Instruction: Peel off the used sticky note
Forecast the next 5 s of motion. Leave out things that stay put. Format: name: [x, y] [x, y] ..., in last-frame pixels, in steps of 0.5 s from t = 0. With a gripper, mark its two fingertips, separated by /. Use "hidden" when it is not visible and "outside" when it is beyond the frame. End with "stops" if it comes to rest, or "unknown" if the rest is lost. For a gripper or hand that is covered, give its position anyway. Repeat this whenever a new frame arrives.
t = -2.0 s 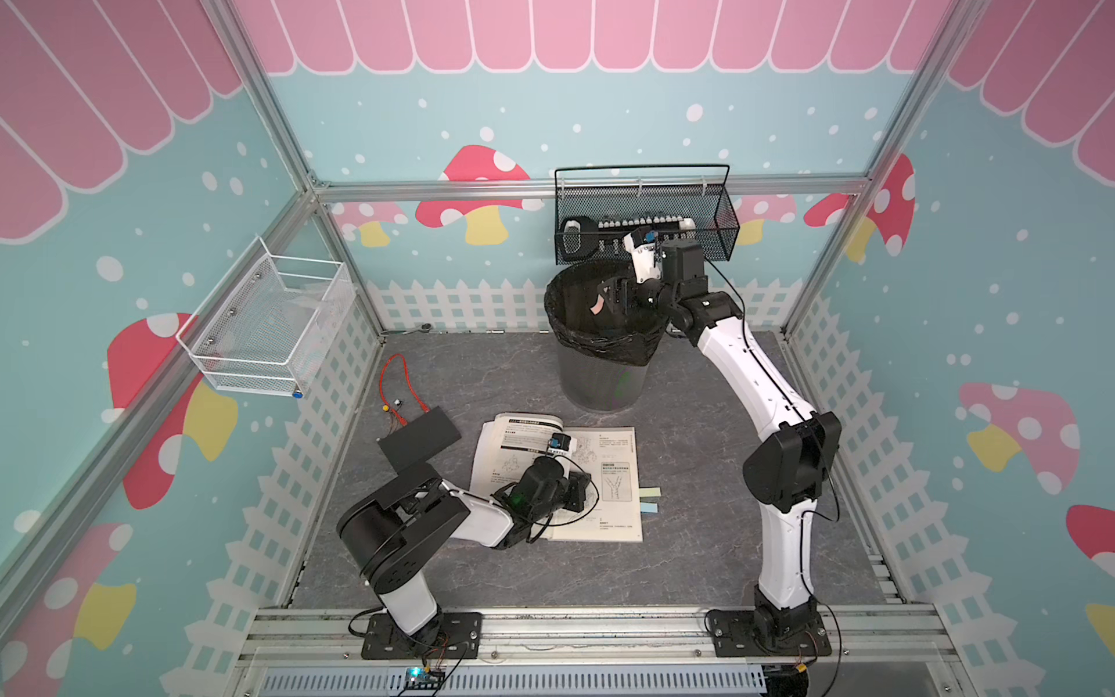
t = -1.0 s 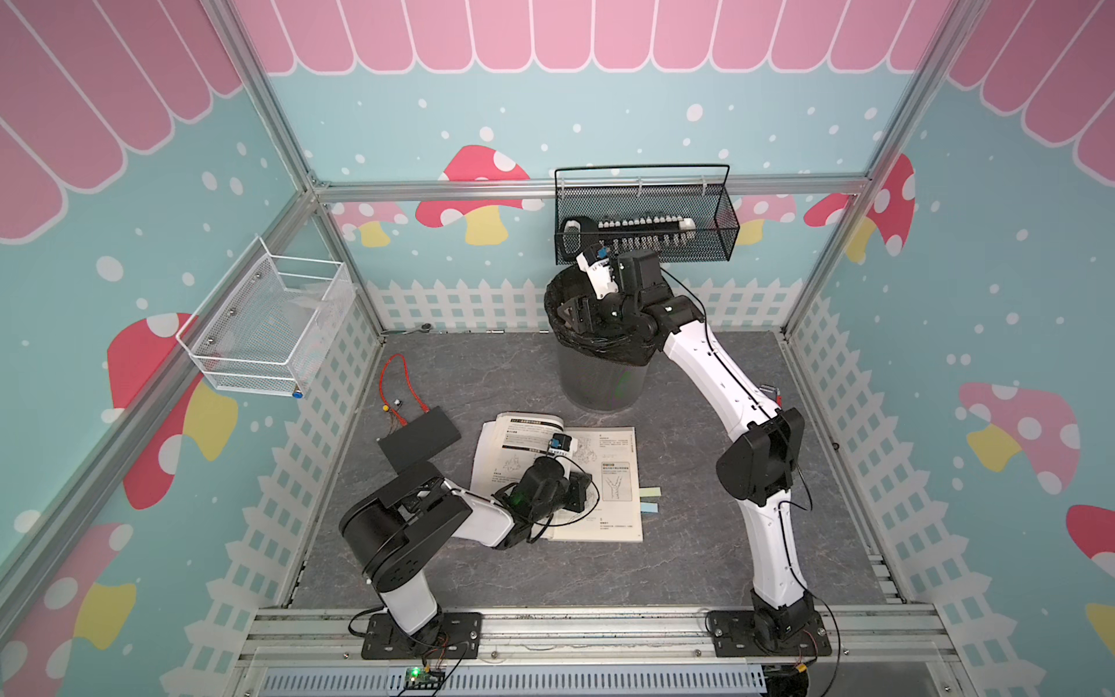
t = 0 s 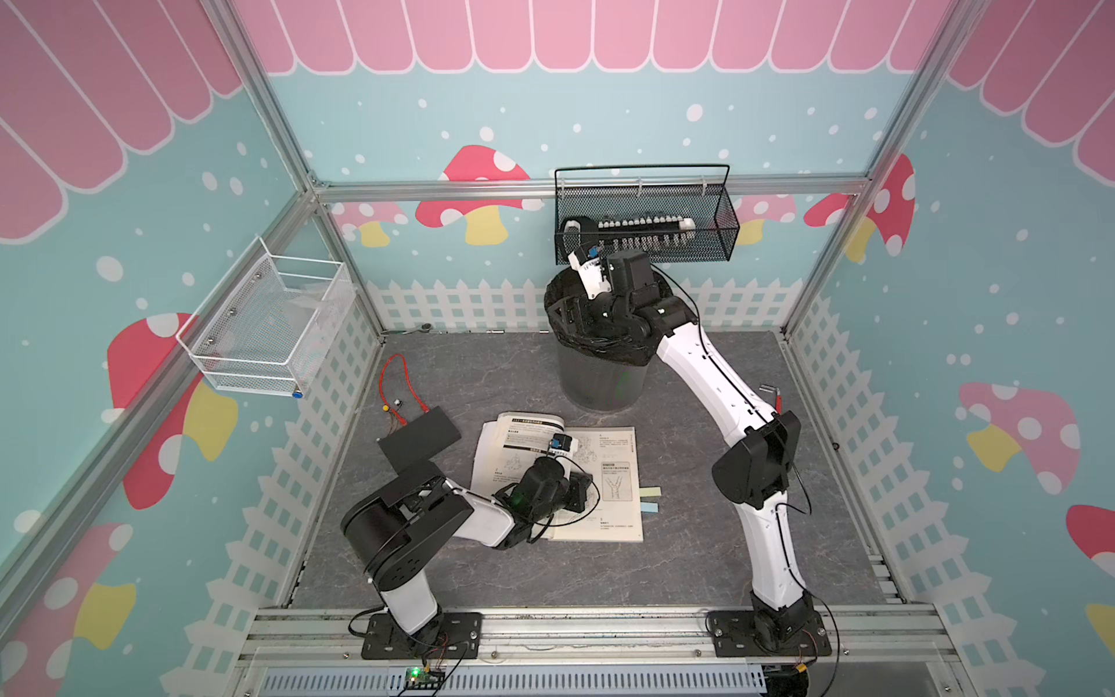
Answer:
robot's left gripper: [590, 479]/[590, 479] [590, 479]/[590, 479] [591, 479]/[591, 479] [574, 477]/[574, 477] [558, 485]/[558, 485] [549, 484]/[549, 484] [547, 485]/[547, 485] [551, 482]/[551, 482] [551, 482]/[551, 482] [541, 466]/[541, 466] [526, 472]/[526, 472]
robot's right gripper: [551, 309]/[582, 296] [572, 305]/[607, 291] [633, 460]/[662, 451] [631, 499]/[653, 495] [619, 491]/[640, 487] [614, 499]/[634, 496] [611, 499]/[632, 495] [603, 494]/[623, 490] [579, 489]/[598, 484] [555, 480]/[573, 474] [531, 470]/[549, 463]

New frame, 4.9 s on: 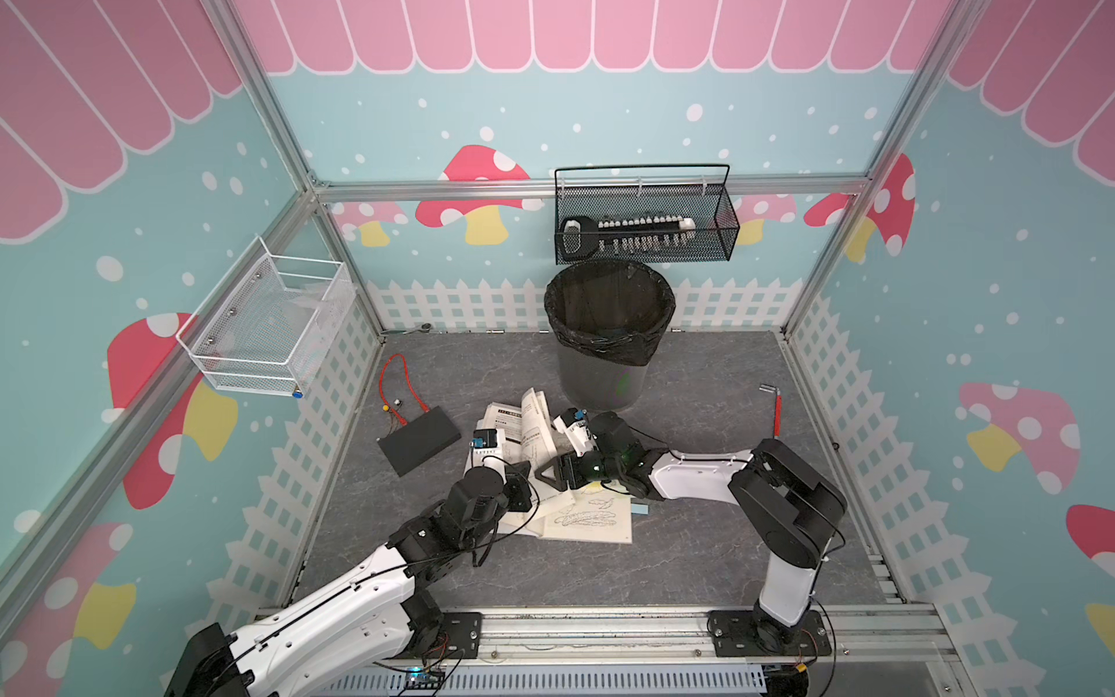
robot's left gripper: [528, 464]/[528, 464] [521, 483]/[521, 483] [518, 485]/[518, 485] [523, 486]/[523, 486] [526, 484]/[526, 484] [545, 496]/[545, 496] [547, 508]/[547, 508] stops
robot's right gripper: [536, 474]/[555, 466] [511, 465]/[530, 457] [491, 467]/[511, 460] [480, 467]/[496, 461] [481, 464]/[496, 460] [485, 455]/[495, 453] [480, 459]/[487, 457] [482, 461]/[490, 458] [536, 443]/[558, 437] [579, 490]/[603, 490] [574, 484]/[596, 485]

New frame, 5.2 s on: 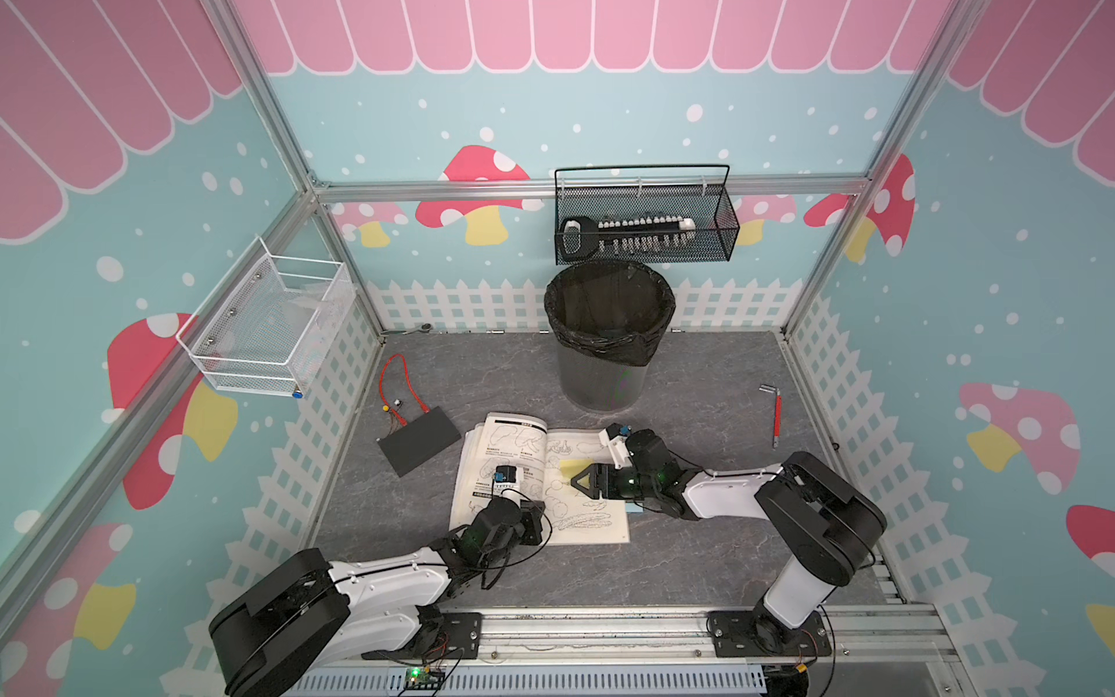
yellow square sticky note: [577, 474] [578, 476] [577, 474] [577, 474] [591, 448] [619, 346] hidden hidden hidden hidden hidden
robot's right gripper: [572, 481]/[593, 483] [577, 473]/[598, 480] [578, 469]/[592, 476] [586, 478]/[587, 478] [597, 453]/[598, 454] [616, 364]/[617, 364] [627, 285]/[630, 285] [609, 280]/[632, 278] [637, 386]/[656, 383] [646, 487]/[659, 487] [637, 489]/[648, 490]

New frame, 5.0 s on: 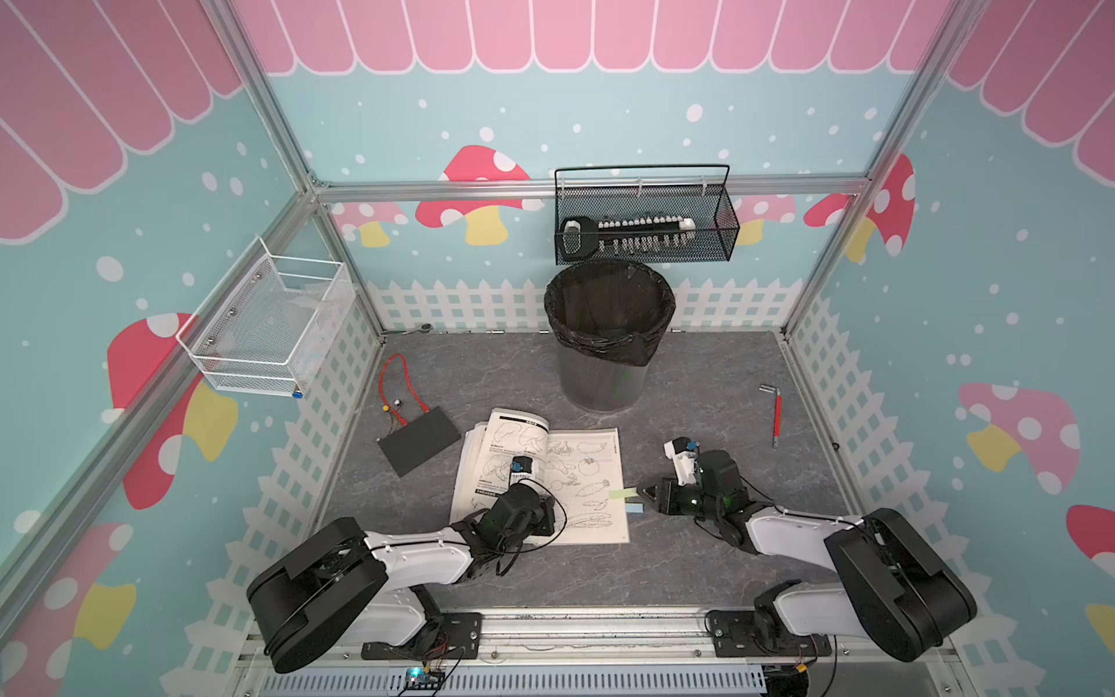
green sticky tab: [627, 491] [627, 491] [626, 490] [627, 486] [628, 482] [632, 488] [631, 492] [627, 492] [635, 440] [645, 321] hidden
robot's left gripper: [553, 500]/[553, 500] [561, 497]/[561, 497] [568, 493]/[568, 493] [570, 493]/[570, 493] [573, 492]/[573, 492] [573, 492]/[573, 492] [590, 478]/[590, 478] [591, 481]/[591, 481] [591, 482]/[591, 482] [577, 490]/[577, 490] [573, 491]/[573, 491]
robot's right gripper: [637, 489]/[648, 490] [631, 487]/[639, 488] [635, 484]/[636, 484] [636, 472]/[637, 472] [640, 465]/[641, 465] [639, 481]/[641, 481] [629, 497]/[630, 496] [628, 494]/[629, 494] [643, 460]/[644, 460] [650, 280]/[651, 280] [606, 283]/[625, 278]

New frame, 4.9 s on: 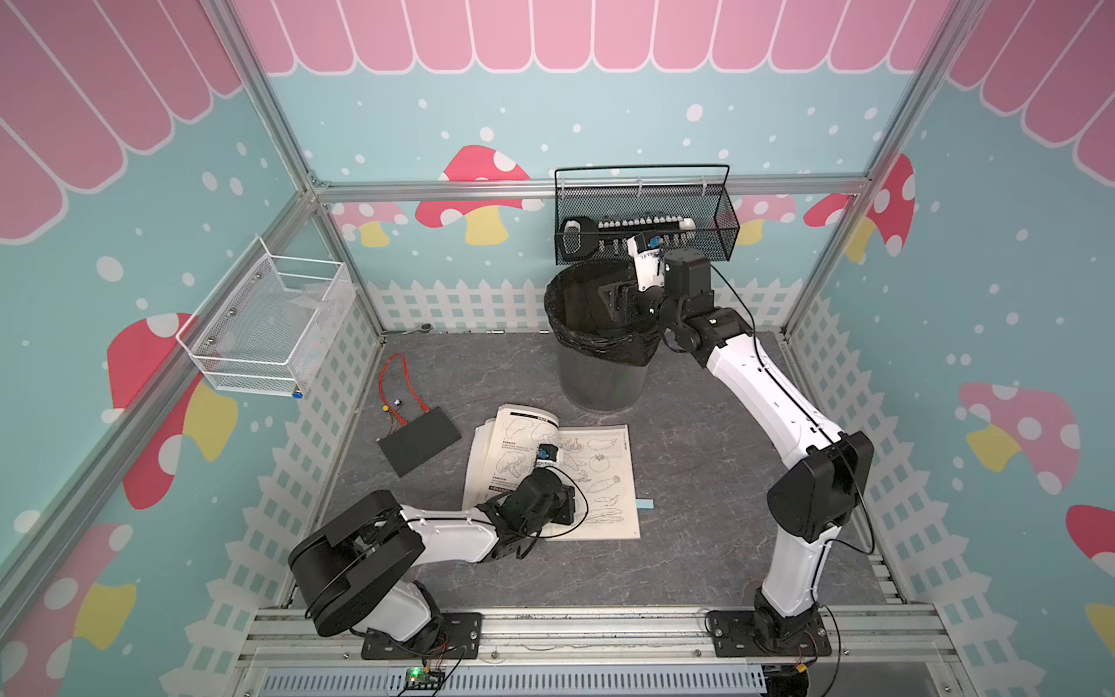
robot's left gripper: [573, 491]/[573, 491] [571, 491]/[571, 491] [571, 492]/[571, 492] [571, 492]/[571, 492] [571, 492]/[571, 492] [571, 492]/[571, 492] [570, 493]/[570, 493] [571, 493]/[571, 493] [571, 493]/[571, 493] [563, 481]/[563, 481] [547, 492]/[547, 492]
robot's right gripper: [601, 289]/[630, 282] [596, 282]/[636, 273] [582, 302]/[614, 295] [601, 305]/[638, 296] [627, 298]/[668, 287] [644, 305]/[689, 294] [649, 295]/[697, 286] [639, 286]/[686, 278] [641, 461]/[668, 457] [625, 505]/[647, 501] [618, 509]/[641, 506]

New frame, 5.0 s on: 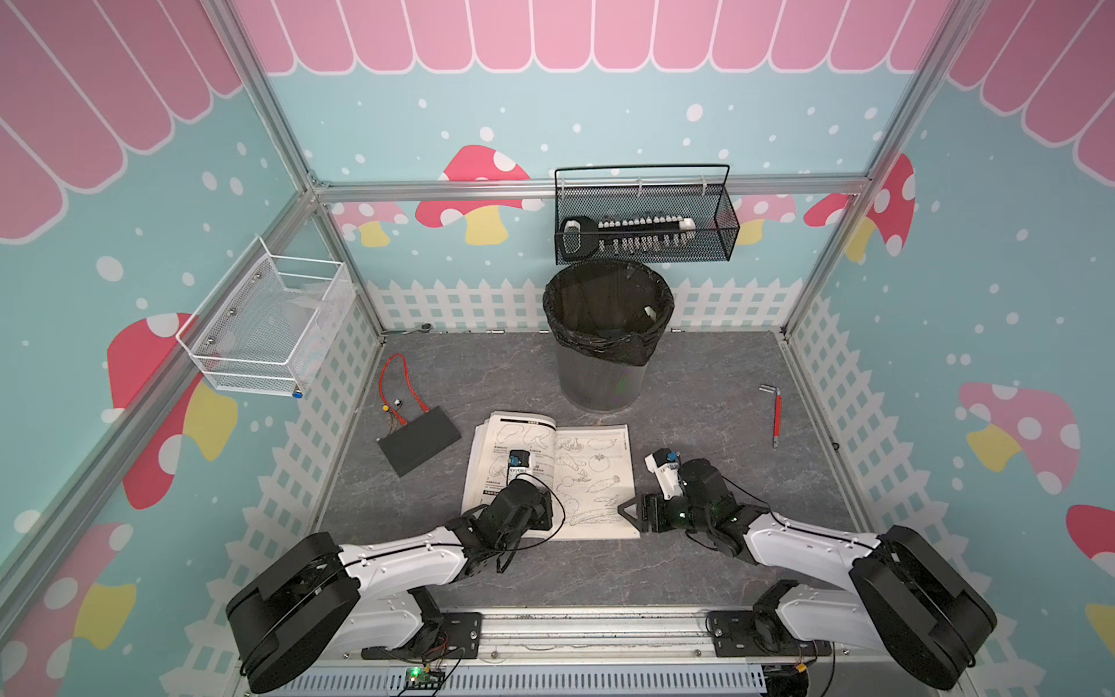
robot's left gripper: [548, 492]/[548, 492] [541, 495]/[541, 495] [542, 495]/[542, 495] [542, 494]/[542, 494] [533, 470]/[533, 470] [504, 449]/[504, 449] [505, 451]/[505, 451] [507, 432]/[507, 432] [512, 429]/[512, 429] [514, 437]/[514, 437] [513, 439]/[513, 439]
robot's right gripper: [619, 509]/[642, 505] [612, 506]/[635, 502] [607, 502]/[630, 497] [586, 501]/[609, 495] [545, 489]/[566, 481] [496, 494]/[517, 481] [502, 494]/[515, 487] [520, 500]/[524, 498] [522, 504]/[525, 503] [541, 488]/[563, 478] [580, 481]/[608, 476]

